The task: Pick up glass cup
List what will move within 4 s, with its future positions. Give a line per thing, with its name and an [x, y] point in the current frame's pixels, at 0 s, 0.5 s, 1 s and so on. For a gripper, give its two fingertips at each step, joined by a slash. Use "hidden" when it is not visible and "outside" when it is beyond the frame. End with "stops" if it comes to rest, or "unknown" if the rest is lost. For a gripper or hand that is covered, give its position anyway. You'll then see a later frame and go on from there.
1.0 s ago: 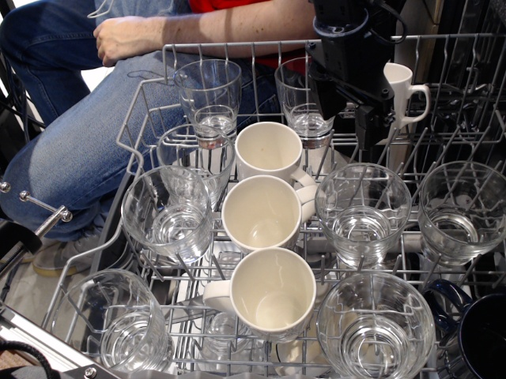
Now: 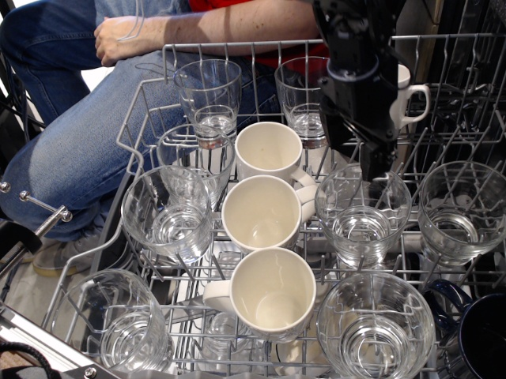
clear glass cup: [363, 213] [363, 213] [363, 213] [363, 213] [363, 213] [367, 213] [374, 214] [379, 197] [384, 187]
black robot gripper: [373, 180]/[346, 160] [379, 185]/[354, 162] [383, 181]/[357, 159] [368, 199]/[343, 175] [353, 204]/[330, 177] [350, 200]/[333, 178] [345, 195]/[334, 178] [347, 173]/[336, 158] [353, 159]/[340, 144]

